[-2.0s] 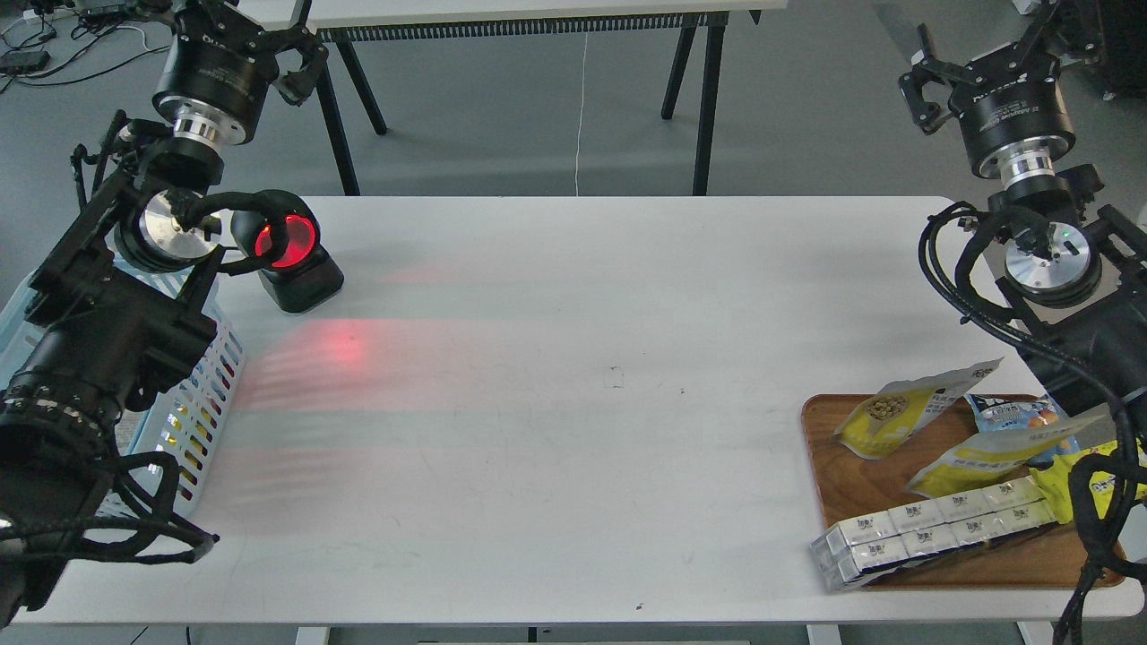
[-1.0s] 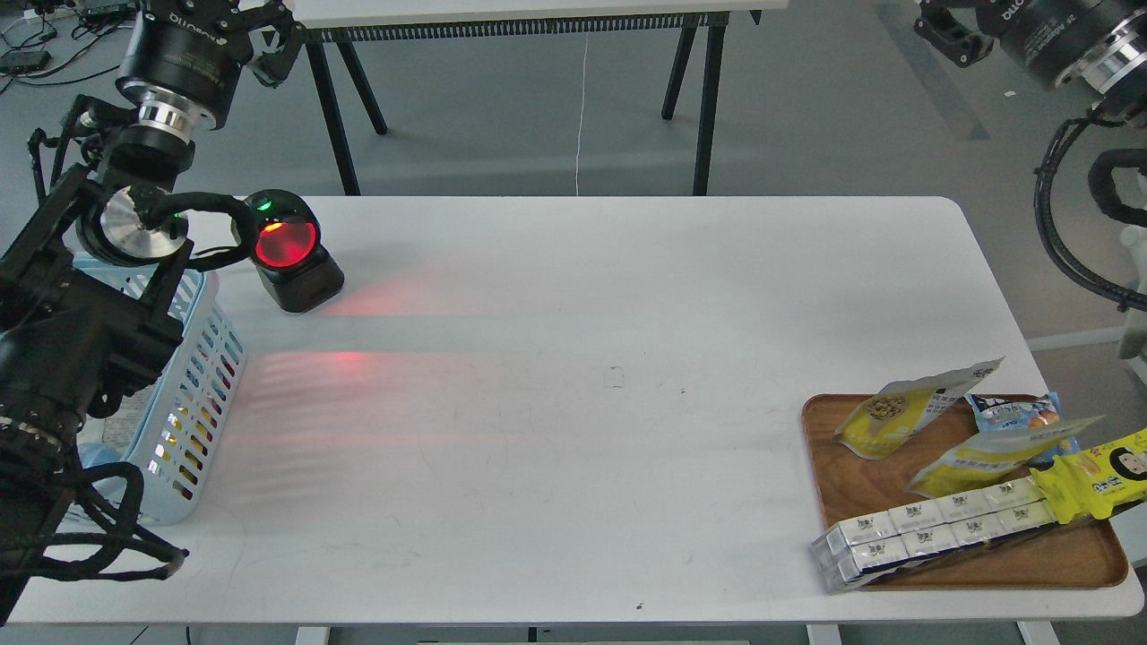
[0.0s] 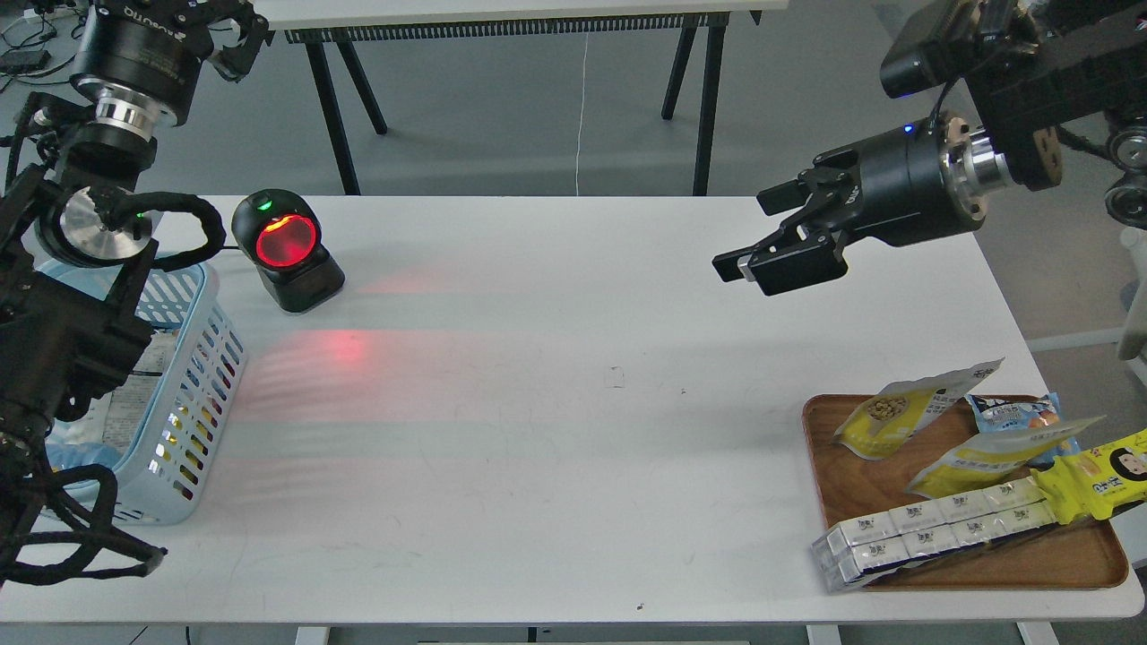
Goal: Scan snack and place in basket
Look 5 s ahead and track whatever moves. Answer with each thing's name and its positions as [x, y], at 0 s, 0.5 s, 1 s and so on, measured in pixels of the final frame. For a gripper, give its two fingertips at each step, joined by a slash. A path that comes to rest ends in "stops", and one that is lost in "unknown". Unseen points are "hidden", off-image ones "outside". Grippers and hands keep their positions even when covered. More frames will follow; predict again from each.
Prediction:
yellow and white snack pouch: [905, 408] [905, 408] [904, 409] [899, 411] [889, 407] [859, 356] [726, 322] [599, 335] [545, 362] [527, 378] [525, 392]
robot's right gripper: [721, 258]/[761, 199] [821, 338]/[834, 263] [919, 428]/[920, 361] [924, 402]/[928, 357] [896, 380]/[896, 380] [888, 343]/[888, 343] [726, 284]/[726, 284] [609, 307]/[609, 307] [558, 338]/[558, 338] [535, 356]/[535, 355] [533, 367]/[533, 349]

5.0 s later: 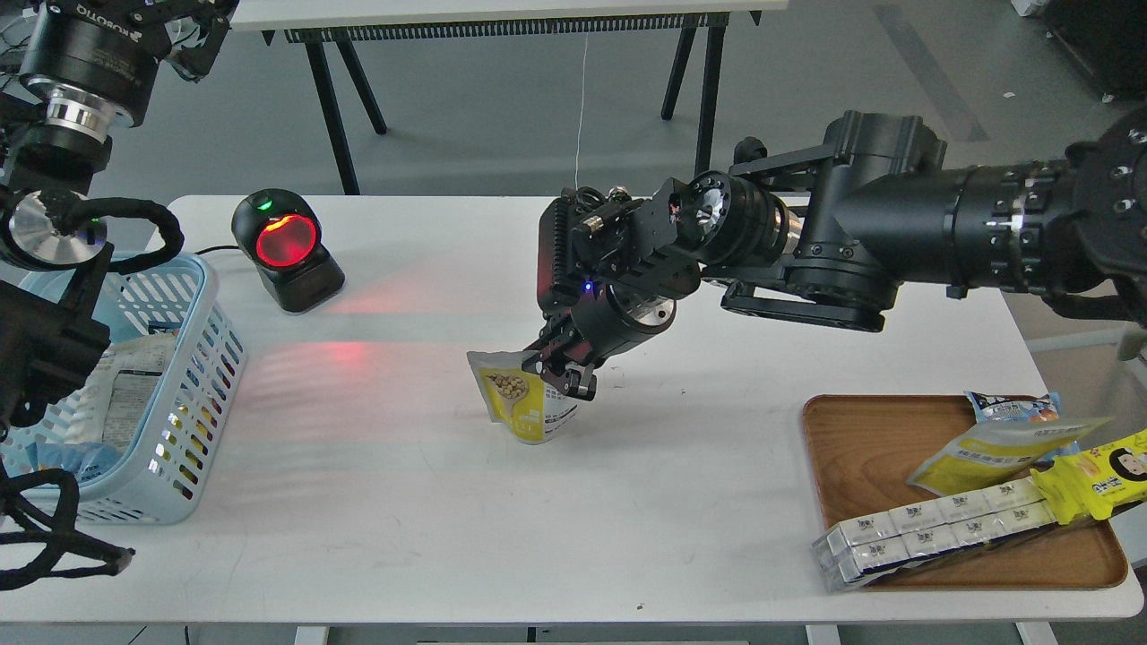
yellow and white snack pouch: [525, 392] [529, 393] [532, 394] [532, 394] [532, 394] [532, 394] [531, 396] [524, 386] [476, 363] [418, 319] [371, 283]
robot's left gripper: outside outside outside outside/[350, 34] [531, 188]/[475, 155] [585, 381]/[552, 314] [565, 380]/[556, 364] [545, 362]/[545, 362] [495, 343]/[495, 343] [425, 287]/[425, 287] [385, 250]/[385, 250]
robot's right gripper: [533, 368]/[533, 349] [553, 335]/[562, 266] [613, 182]/[658, 139] [768, 28]/[791, 68] outside/[871, 11] [980, 38]/[903, 101] [955, 48]/[880, 109] [948, 48]/[874, 109] stops

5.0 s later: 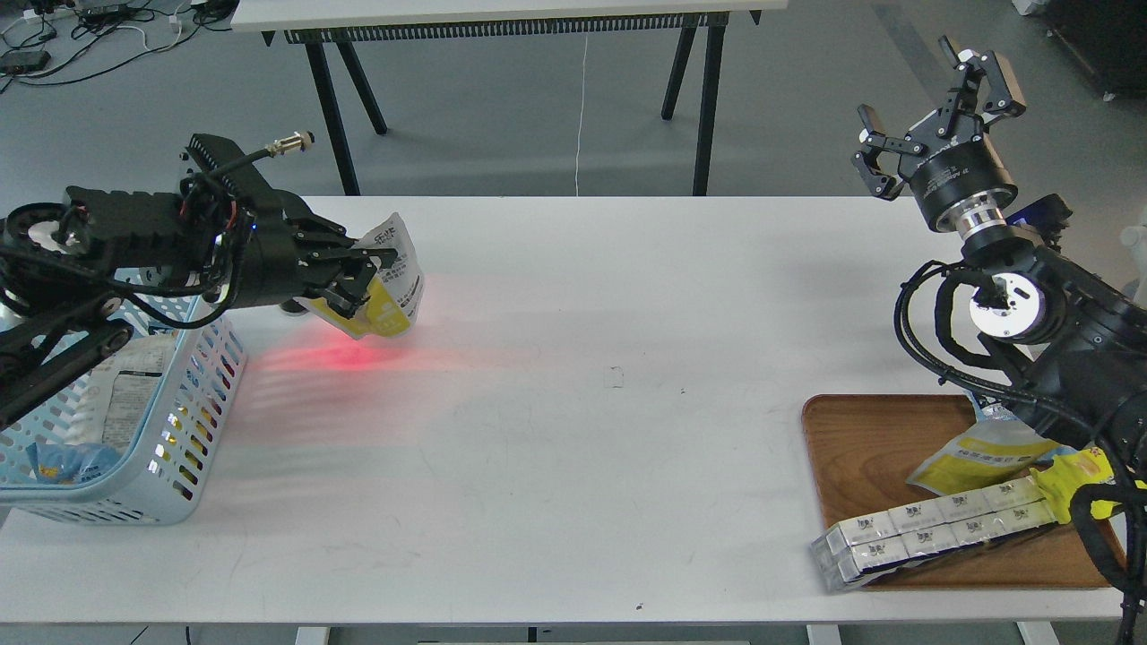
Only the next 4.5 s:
yellow and white snack pouch: [371, 283] [371, 281] [371, 279] [368, 260] [379, 280] [270, 264] [109, 240] [90, 299] [160, 318] [167, 319]
robot's left gripper: [385, 250]/[385, 250] [386, 249]/[386, 249] [385, 247]/[385, 247] [383, 220]/[383, 220] [395, 250]/[395, 250] [285, 217]/[285, 217] [98, 199]/[98, 199] [87, 267]/[71, 254] [130, 178]/[52, 135] outside
robot's right gripper: [944, 41]/[869, 103] [948, 40]/[873, 103] [948, 40]/[873, 103] [943, 40]/[869, 103] [944, 33]/[869, 96] [942, 32]/[867, 95] [941, 32]/[865, 96] [940, 31]/[865, 94] [941, 28]/[865, 92] outside/[899, 19]

